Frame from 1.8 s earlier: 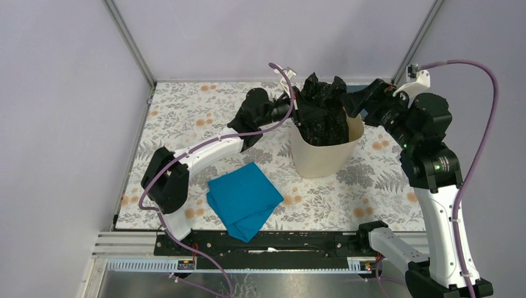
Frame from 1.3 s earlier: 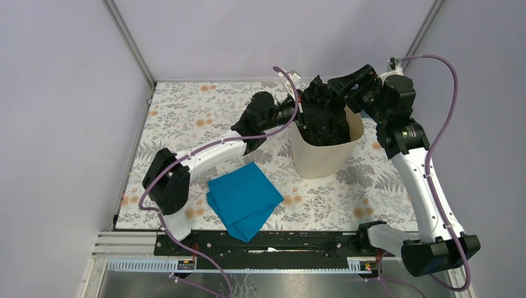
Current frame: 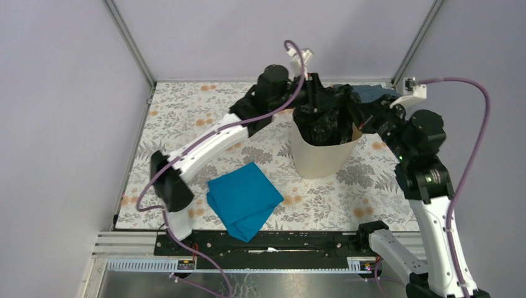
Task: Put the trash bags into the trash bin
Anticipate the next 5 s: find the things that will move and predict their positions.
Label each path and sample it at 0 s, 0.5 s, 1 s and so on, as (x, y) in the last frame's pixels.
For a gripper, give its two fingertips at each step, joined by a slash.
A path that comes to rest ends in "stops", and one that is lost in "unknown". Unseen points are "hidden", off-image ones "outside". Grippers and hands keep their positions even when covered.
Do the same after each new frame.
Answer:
robot's left gripper: (334, 101)/(339, 101) (321, 119)/(321, 119) (317, 104)/(317, 104) (282, 95)/(289, 96) (290, 102)/(302, 106) (292, 101)/(310, 100) (281, 104)/(301, 102) (298, 102)/(304, 102) (293, 98)/(293, 98) (268, 110)/(268, 110) (268, 117)/(268, 117)
robot's right gripper: (349, 104)/(350, 104) (345, 112)/(346, 112) (353, 114)/(354, 114) (365, 106)/(367, 106) (358, 103)/(359, 103) (357, 106)/(359, 106) (355, 111)/(358, 111) (339, 126)/(363, 125) (333, 128)/(335, 129) (373, 102)/(373, 102) (364, 144)/(364, 144)

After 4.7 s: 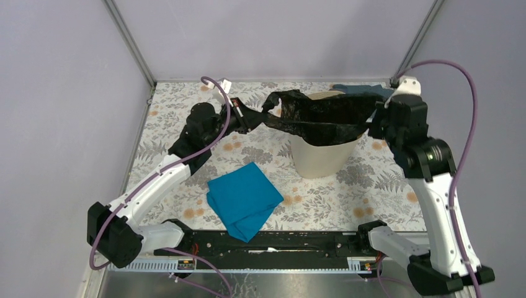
black trash bag: (322, 118) (322, 121) (323, 124) (322, 127) (321, 129) (320, 129) (318, 129) (318, 128) (320, 125) (321, 122) (323, 120)
robot's left gripper: (266, 114)/(266, 114) (268, 126)/(268, 126) (272, 136)/(272, 136) (268, 137)/(268, 137) (263, 144)/(273, 143) (254, 130)/(273, 138) (264, 122)/(284, 131) (275, 111)/(280, 113) (291, 102)/(291, 102) (288, 94)/(288, 94) (289, 93)/(289, 93)
robot's right gripper: (375, 121)/(375, 121) (360, 157)/(360, 157) (360, 153)/(360, 153) (362, 161)/(362, 161) (358, 153)/(375, 160) (360, 130)/(388, 136) (351, 128)/(380, 126) (346, 126)/(373, 116) (355, 106)/(355, 106) (351, 102)/(354, 103) (352, 100)/(371, 100)

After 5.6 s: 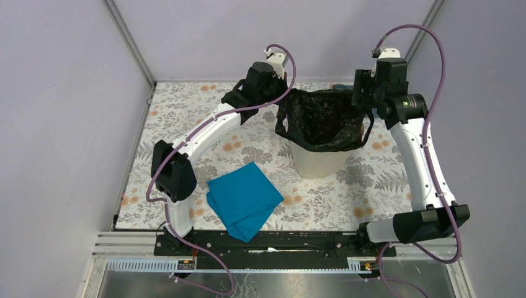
robot's left gripper: (289, 93)/(289, 93) (290, 94)/(290, 94) (290, 101)/(290, 101) (285, 111)/(291, 111) (263, 117)/(281, 119) (271, 132)/(286, 132) (273, 134)/(287, 133) (275, 135)/(287, 135) (277, 139)/(287, 139) (267, 131)/(279, 129) (275, 130)/(283, 127)
robot's right gripper: (357, 96)/(380, 96) (357, 96)/(357, 96) (361, 104)/(361, 104) (368, 106)/(385, 110) (346, 119)/(359, 125) (345, 131)/(352, 135) (359, 133)/(359, 133) (357, 160)/(357, 160) (358, 150)/(371, 157) (364, 107)/(379, 113) (362, 116)/(370, 119)

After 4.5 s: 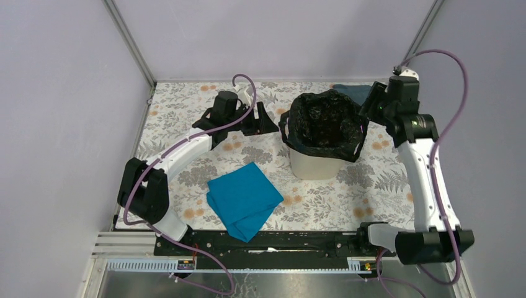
robot's left gripper: (267, 131)/(279, 129) (275, 131)/(284, 128) (284, 145)/(290, 142) (278, 145)/(288, 142) (269, 143)/(282, 140) (267, 131)/(281, 128) (284, 141)/(296, 138) (286, 150)/(298, 148) (286, 155)/(293, 153) (288, 156)/(294, 155) (290, 159)/(296, 158)
robot's right gripper: (363, 108)/(378, 113) (362, 117)/(369, 119) (349, 136)/(355, 139) (362, 125)/(381, 134) (373, 123)/(397, 132) (325, 118)/(344, 118) (332, 140)/(345, 140) (318, 121)/(341, 121) (319, 109)/(322, 110) (316, 113)/(332, 115) (313, 141)/(334, 141)

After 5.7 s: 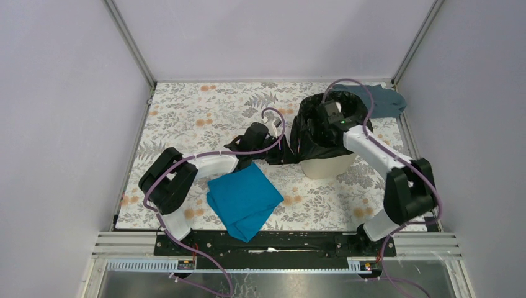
black trash bag: (330, 127) (330, 127) (323, 126) (314, 126) (312, 128) (312, 128) (316, 130) (315, 130) (315, 130) (331, 134) (355, 142)
cream trash bin: (332, 136) (332, 136) (324, 135) (313, 136) (311, 136) (311, 136) (313, 137) (314, 137) (314, 137) (330, 140) (356, 147)
robot's left gripper: (291, 162)/(298, 161) (289, 162)/(297, 161) (283, 160)/(295, 159) (264, 148)/(277, 146) (263, 146)/(276, 143) (268, 147)/(278, 144) (273, 152)/(283, 150) (257, 146)/(271, 143) (262, 130)/(275, 126) (284, 142)/(297, 138) (320, 170)/(333, 169)
robot's right gripper: (312, 146)/(335, 146) (331, 119)/(357, 120) (346, 125)/(368, 131) (325, 133)/(340, 144) (353, 136)/(373, 146) (335, 155)/(346, 160) (336, 165)/(345, 170) (361, 135)/(384, 144) (305, 113)/(327, 112) (315, 143)/(338, 142) (356, 130)/(386, 136)

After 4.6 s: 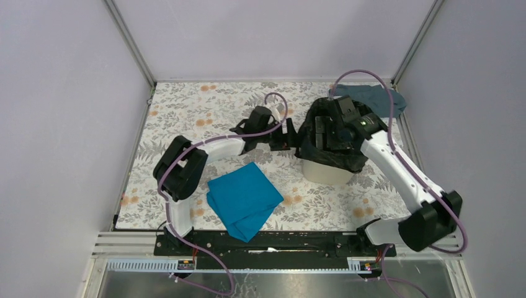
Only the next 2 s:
black trash bag: (334, 135) (360, 143) (372, 147) stops
cream trash bin: (334, 141) (361, 149) (375, 152) stops
robot's left gripper: (291, 148)/(304, 145) (327, 176)/(340, 175) (309, 168)/(325, 173) (282, 126)/(301, 139) (178, 86)/(201, 101)
robot's right gripper: (320, 146)/(343, 145) (366, 129)/(396, 136) (376, 135)/(407, 139) (375, 137)/(405, 135) (400, 135)/(430, 133)

